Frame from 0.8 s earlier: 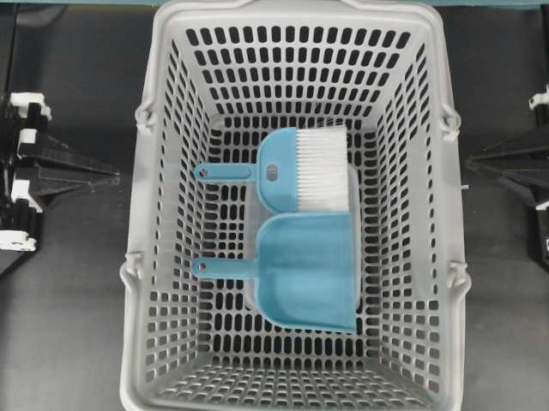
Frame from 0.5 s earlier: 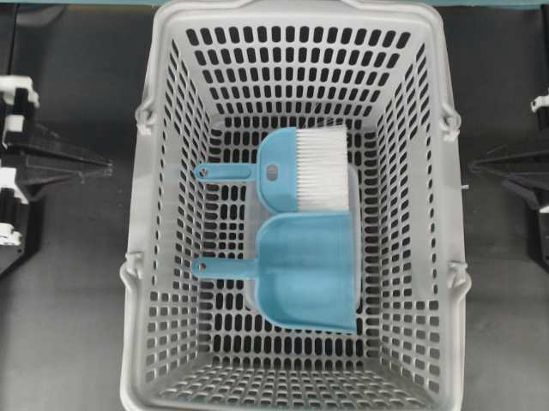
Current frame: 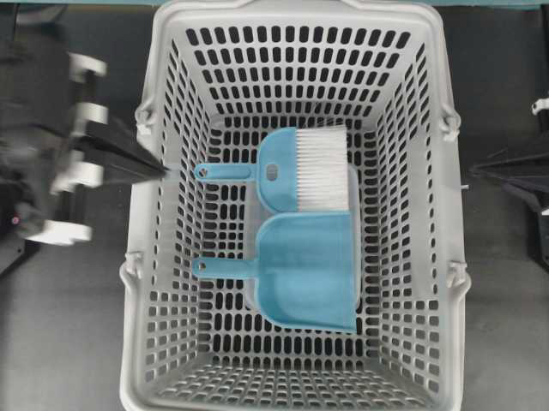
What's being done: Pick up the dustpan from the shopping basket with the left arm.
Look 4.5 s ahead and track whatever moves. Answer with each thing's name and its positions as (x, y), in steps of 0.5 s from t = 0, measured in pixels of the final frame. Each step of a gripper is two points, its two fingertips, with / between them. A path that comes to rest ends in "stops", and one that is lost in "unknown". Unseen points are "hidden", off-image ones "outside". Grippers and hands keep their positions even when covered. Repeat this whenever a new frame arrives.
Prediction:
blue dustpan: (294, 271) (294, 271) (294, 271) (294, 271) (293, 271) (319, 213) (335, 177) (336, 175) (334, 179) (331, 183)
robot's left gripper: (190, 165)/(189, 173) (271, 221)/(270, 228) (284, 224)/(278, 290) (258, 236)/(256, 297) (257, 259)/(256, 282) (276, 213)/(276, 240) (284, 169)/(285, 200) (283, 170)/(284, 201) (283, 171)/(284, 202) (282, 175)/(282, 205)
robot's right gripper: (501, 179)/(499, 165) (499, 182)/(498, 168) (499, 187)/(498, 174) (498, 189)/(496, 176) (498, 191)/(497, 178) (505, 192)/(503, 179) stops

